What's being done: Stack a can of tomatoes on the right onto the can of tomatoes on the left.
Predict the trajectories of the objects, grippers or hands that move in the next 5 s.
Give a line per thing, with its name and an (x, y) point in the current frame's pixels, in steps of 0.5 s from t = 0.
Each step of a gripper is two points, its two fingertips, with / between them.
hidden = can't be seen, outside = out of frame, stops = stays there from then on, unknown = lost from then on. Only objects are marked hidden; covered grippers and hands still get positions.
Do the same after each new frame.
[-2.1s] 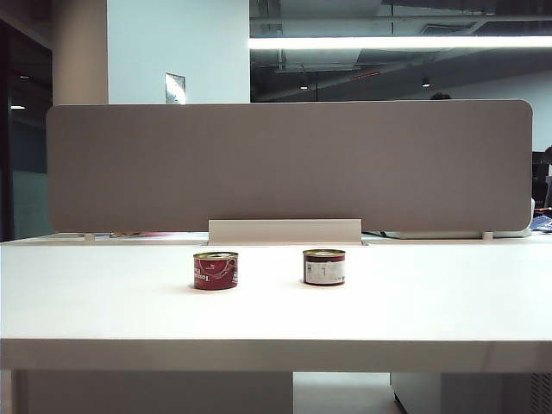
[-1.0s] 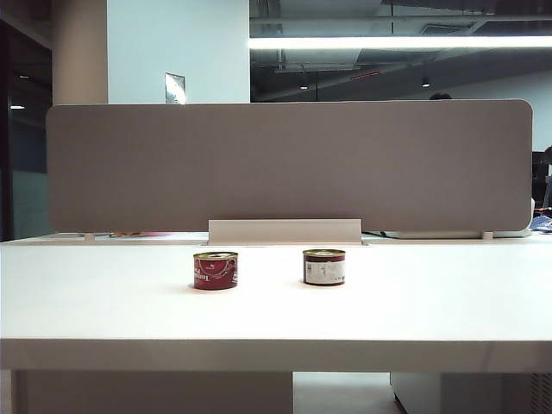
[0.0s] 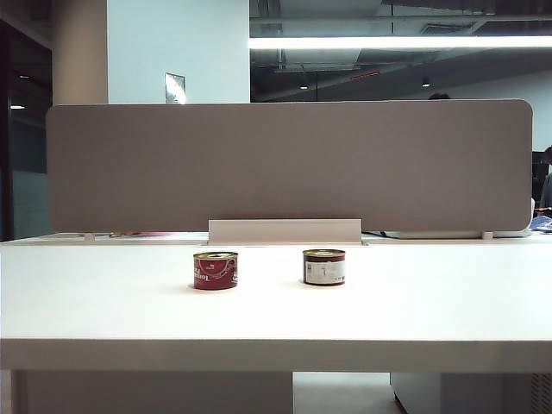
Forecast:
tomato can with white label: (324, 267) (324, 267) (324, 267) (324, 267) (324, 267) (324, 267) (324, 267) (324, 267) (323, 264) (319, 254) (294, 225)
robot's right gripper: outside outside (453, 121)/(460, 122) (362, 180)/(406, 187) (329, 220)/(380, 227) (311, 259)/(363, 262) (300, 255)/(350, 257) (295, 261)/(345, 261) (304, 268)/(340, 268) (305, 259)/(333, 259) (273, 216)/(301, 218)

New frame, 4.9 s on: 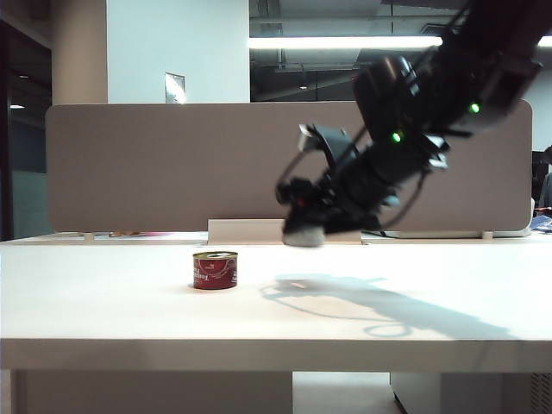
tomato can with white label: (304, 229) (256, 208) (230, 210) (222, 225) (213, 240) stops
robot's right gripper: (287, 231)/(315, 232) (239, 207)/(267, 207) (211, 218)/(240, 217) (201, 223)/(231, 222) (197, 237)/(227, 232) (197, 242)/(227, 237) (184, 235)/(236, 228) (253, 84)/(285, 84) (417, 51)/(418, 51) outside outside

